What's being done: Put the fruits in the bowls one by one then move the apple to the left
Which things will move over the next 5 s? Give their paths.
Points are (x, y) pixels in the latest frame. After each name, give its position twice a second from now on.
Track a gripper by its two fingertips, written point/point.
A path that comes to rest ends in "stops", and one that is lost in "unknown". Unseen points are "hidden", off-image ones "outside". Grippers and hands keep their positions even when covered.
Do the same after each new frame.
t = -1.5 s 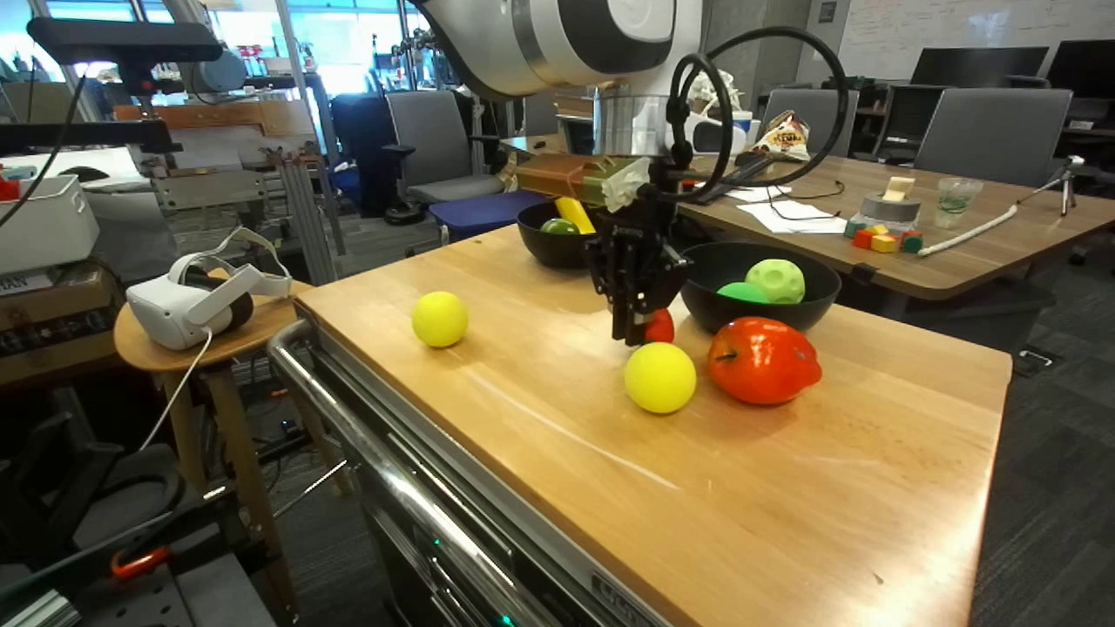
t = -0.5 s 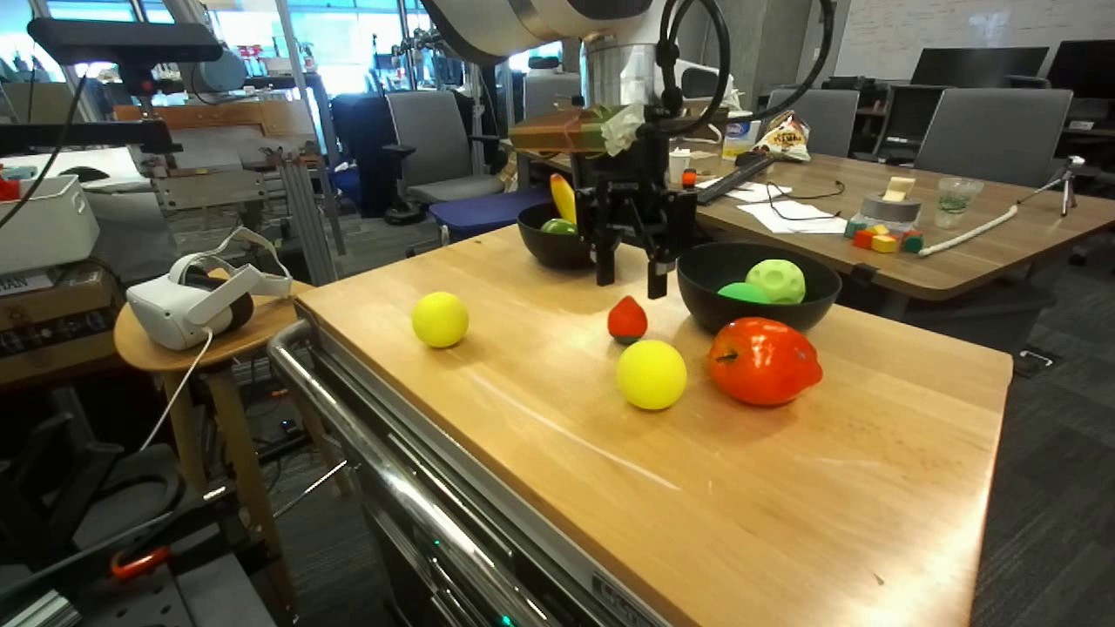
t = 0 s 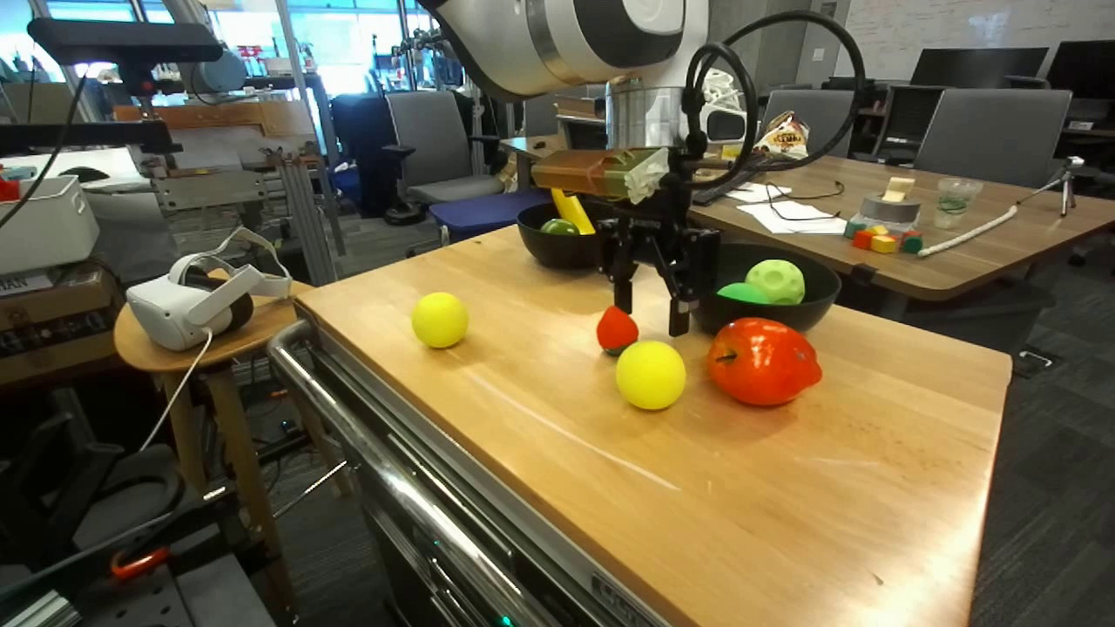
small red strawberry: (617, 331) (620, 329) (624, 326) (625, 317) (600, 215) (590, 171) (603, 226) stops
gripper: (678, 335)/(625, 318) (665, 348)/(608, 323) (641, 360)/(601, 341) (631, 348)/(603, 335) (624, 188)/(594, 189) (605, 191)/(577, 193) (618, 210)/(571, 206) (617, 96)/(553, 92) (586, 99)/(520, 93) (502, 175)/(445, 157) (407, 253)/(354, 228)

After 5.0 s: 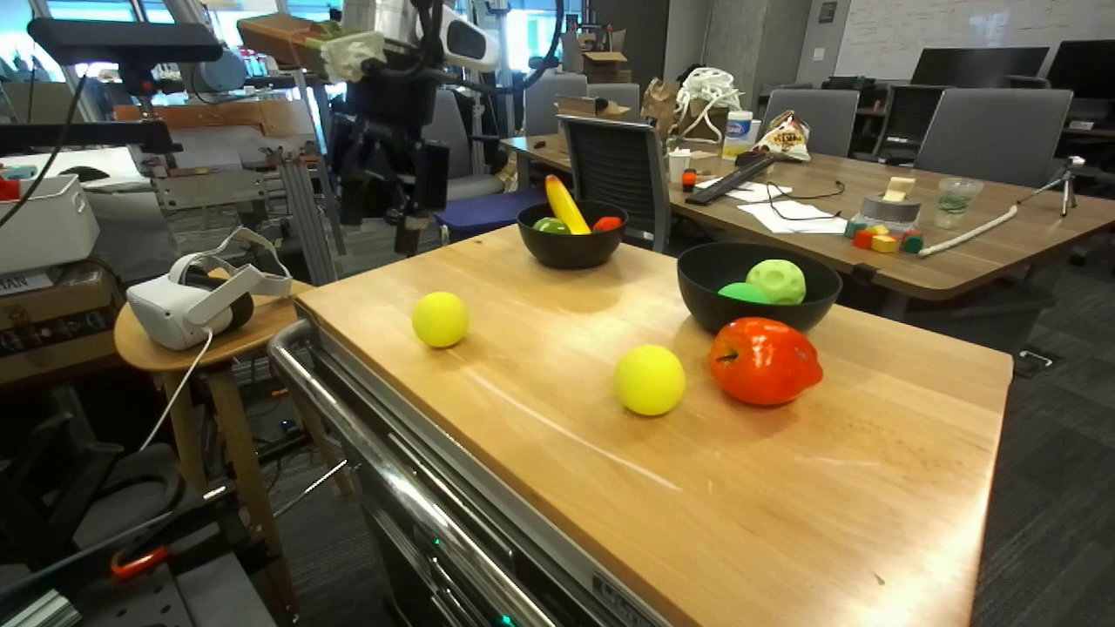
yellow ball fruit: (439, 319) (442, 319) (446, 320) (467, 317) (525, 307) (580, 300) (605, 326) (625, 336) (638, 341) stops
gripper: (407, 253)/(354, 228) (423, 317)/(368, 299) (459, 338)/(404, 321) (462, 354)/(434, 343) (507, 282)/(507, 282) (602, 136)/(600, 136) (614, 146)/(576, 139) (626, 149)/(568, 137) (617, 205)/(557, 187) (659, 240)/(590, 232) (665, 287)/(596, 277)

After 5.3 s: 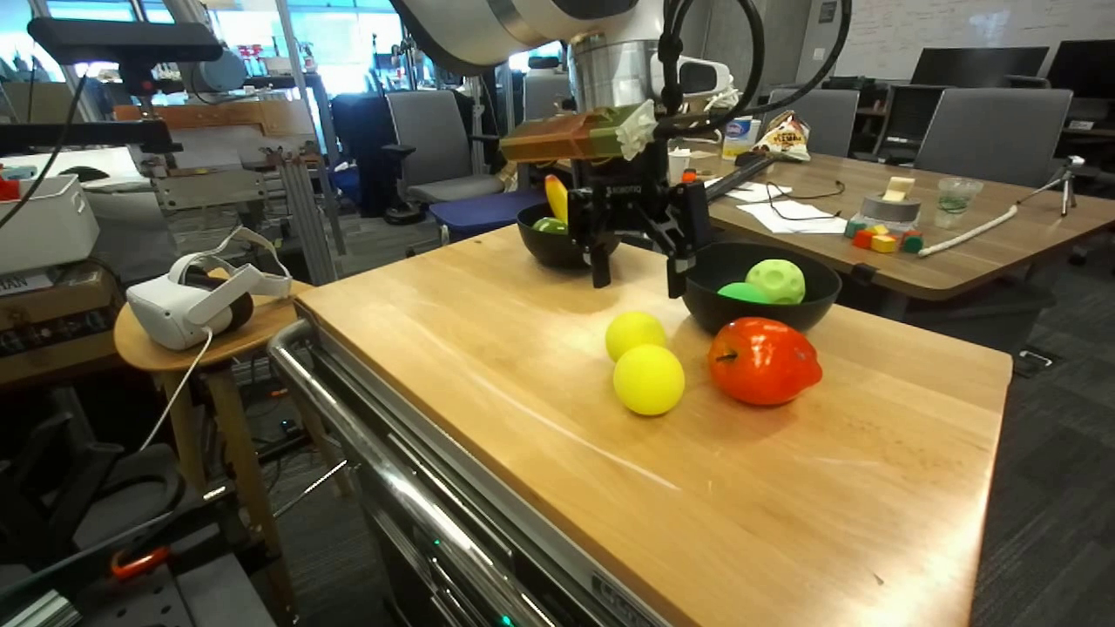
yellow ball fruit: (636, 340) (636, 340) (638, 341) (651, 313) (678, 175) (700, 167) (711, 242) (714, 281) stops
gripper: (676, 297)/(605, 289) (670, 321)/(601, 310) (674, 349)/(606, 333) (675, 359)/(634, 348) (710, 176)/(667, 184) (730, 162)/(688, 170) (746, 232)/(701, 232) (771, 180)/(693, 179) (689, 185)/(619, 173) (627, 248)/(588, 218) (631, 283)/(596, 248)

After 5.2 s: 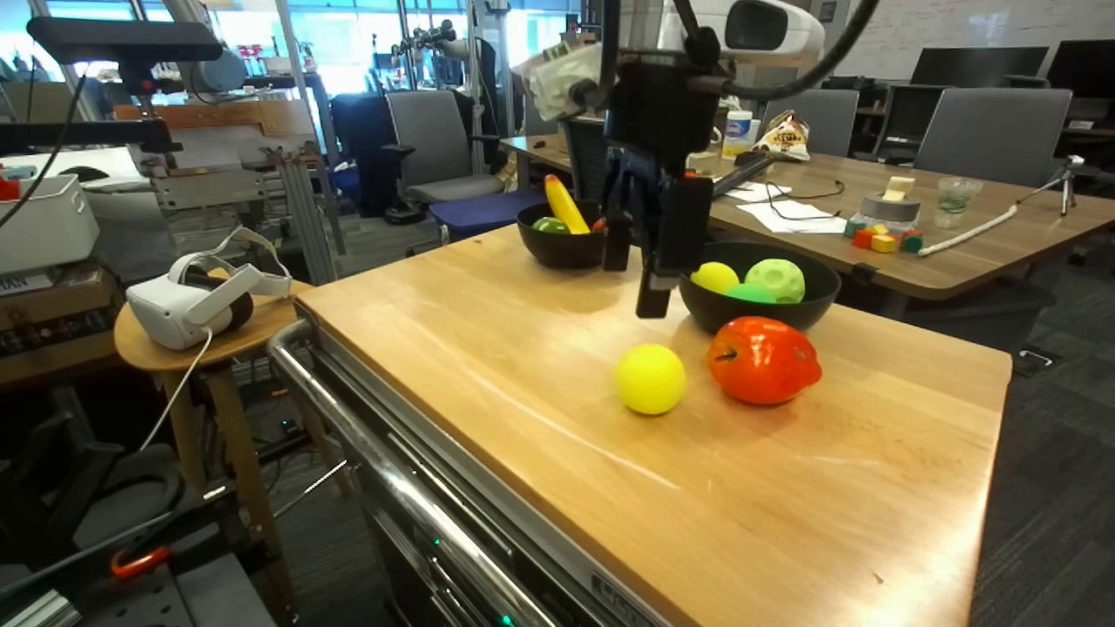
yellow ball fruit: (650, 380) (650, 380) (650, 380) (656, 361) (684, 221) (716, 165) (751, 207) (786, 255) (801, 287) stops
gripper: (651, 320)/(615, 277) (686, 392)/(651, 332) (671, 427)/(639, 367) (655, 424)/(637, 388) (716, 249)/(691, 241) (737, 205)/(710, 201) (772, 256)/(739, 248) (815, 230)/(735, 213) (817, 231)/(731, 209) (805, 331)/(723, 286) (792, 364)/(724, 307)

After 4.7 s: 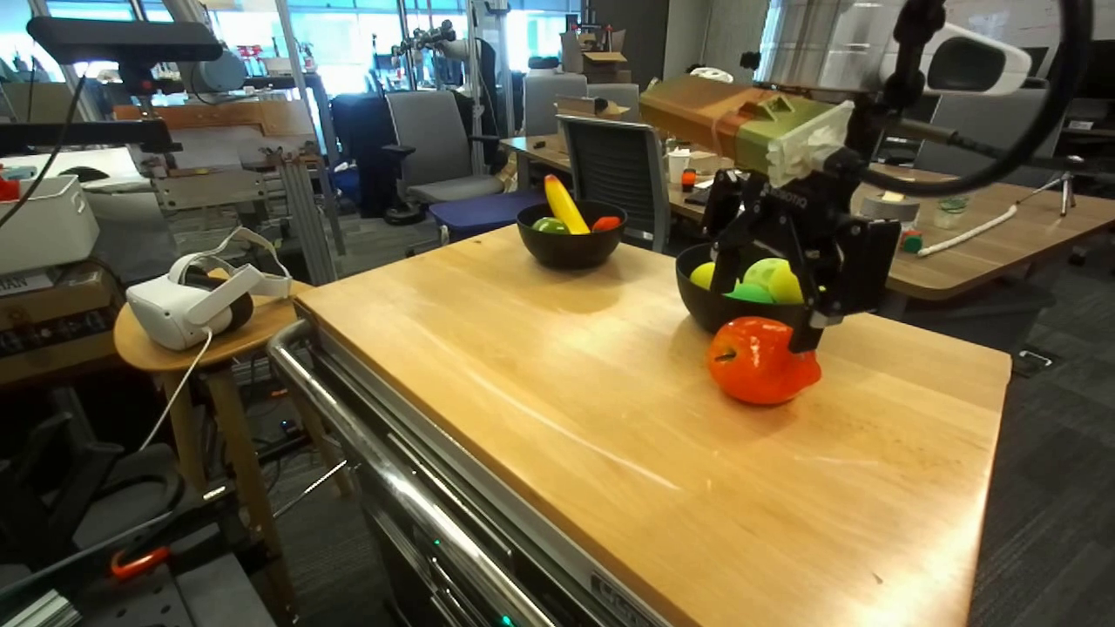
large red apple: (763, 361) (763, 361) (765, 364) (765, 364) (769, 362) (719, 314) (613, 206) (516, 186) (434, 208) (400, 231) (382, 254)
gripper: (800, 353)/(724, 300) (788, 380)/(723, 321) (778, 417)/(717, 354) (777, 419)/(716, 357) (783, 412)/(730, 360) (739, 388)/(685, 340) (646, 220)/(586, 209) (531, 202)/(481, 200) (466, 228)/(418, 225) (401, 258)/(353, 254) (397, 284)/(350, 278)

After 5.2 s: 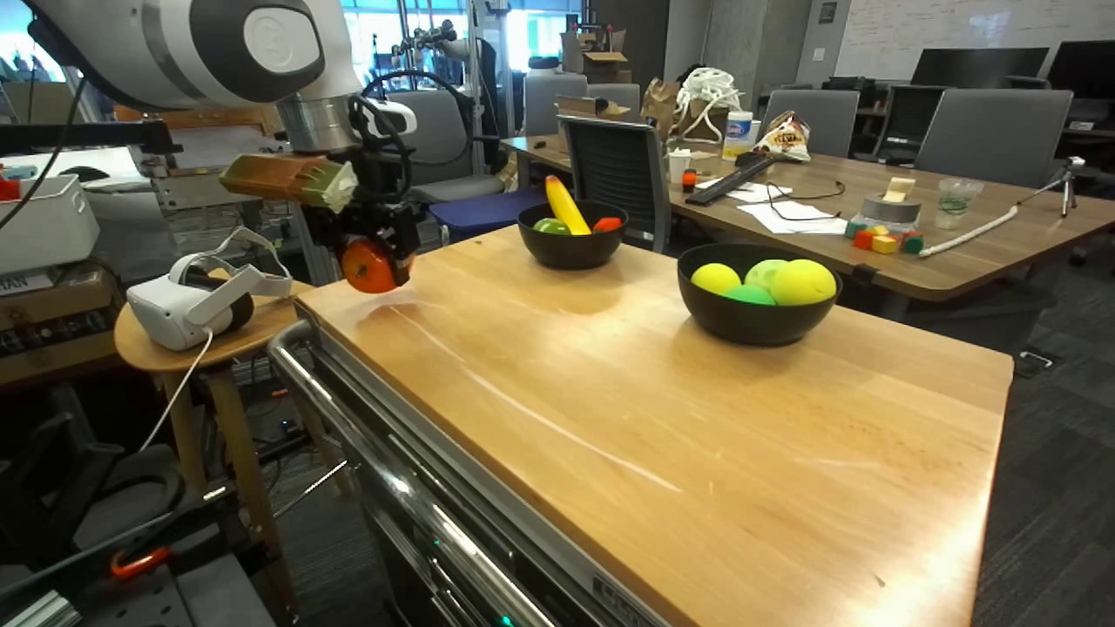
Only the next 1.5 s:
large red apple: (375, 263) (394, 274) stops
gripper: (400, 282)/(353, 276) (417, 272)/(363, 265) (451, 168)/(396, 163) (448, 134)/(392, 128)

